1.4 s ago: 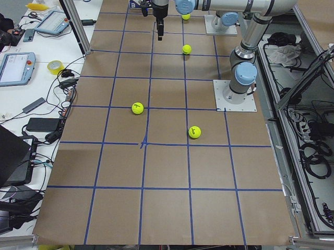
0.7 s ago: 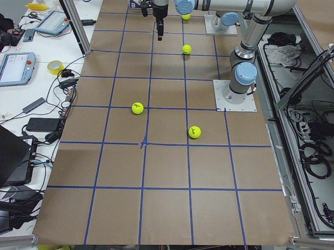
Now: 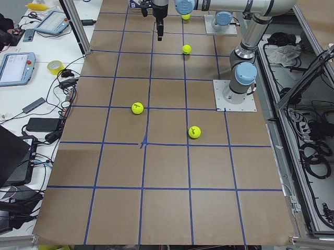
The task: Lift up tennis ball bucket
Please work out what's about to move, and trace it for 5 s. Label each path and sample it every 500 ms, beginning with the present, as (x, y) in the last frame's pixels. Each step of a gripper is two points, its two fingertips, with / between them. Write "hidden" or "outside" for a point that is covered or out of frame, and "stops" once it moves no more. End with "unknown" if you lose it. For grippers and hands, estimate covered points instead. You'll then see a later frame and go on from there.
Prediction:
robot's left gripper: (160, 41)/(158, 31) (160, 41)/(158, 31) (160, 41)/(159, 31) (160, 41)/(159, 32) (160, 42)/(159, 32) (160, 42)/(159, 32) (160, 42)/(159, 33) (161, 43)/(160, 33) (160, 41)/(159, 32) (160, 35)/(159, 25) (161, 34)/(159, 24)
robot's right gripper: outside outside outside (130, 2)/outside (131, 4)/outside (133, 6)/outside (132, 8)/(133, 1) (133, 8)/(134, 2) (131, 4)/outside (130, 6)/(129, 1) (133, 18)/(129, 14)

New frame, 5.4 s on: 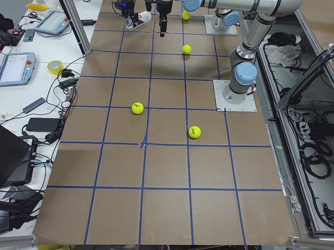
clear tennis ball can: (138, 20) (142, 32) (146, 43) (148, 50) (149, 55) (149, 55) (149, 55) (149, 55) (149, 55) hidden hidden
robot's left gripper: (162, 37)/(161, 27) (163, 37)/(161, 27) (163, 37)/(161, 27) (163, 36)/(162, 26) (162, 36)/(161, 26) (159, 37)/(158, 26) (152, 39)/(151, 29) (149, 47)/(148, 35) (146, 59)/(146, 47) (148, 62)/(147, 49) (147, 65)/(147, 52)
robot's right gripper: (135, 28)/(129, 25) (143, 42)/(134, 41) (152, 53)/(142, 53) (154, 58)/(144, 58) (152, 54)/(140, 54) (143, 33)/(131, 31) (151, 6)/(141, 3) outside outside stops

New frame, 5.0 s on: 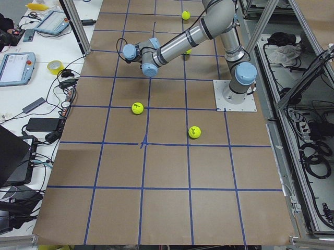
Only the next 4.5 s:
clear tennis ball can: hidden hidden hidden (139, 35) (135, 43) (132, 51) stops
robot's left gripper: (147, 65)/(147, 53) (146, 54)/(146, 48) (143, 43)/(143, 42) (138, 35)/(138, 34) (132, 37)/(132, 36) (132, 40)/(133, 40) (133, 43)/(133, 43) (132, 38)/(134, 31) (138, 24)/(140, 16) (154, 29)/(156, 20)

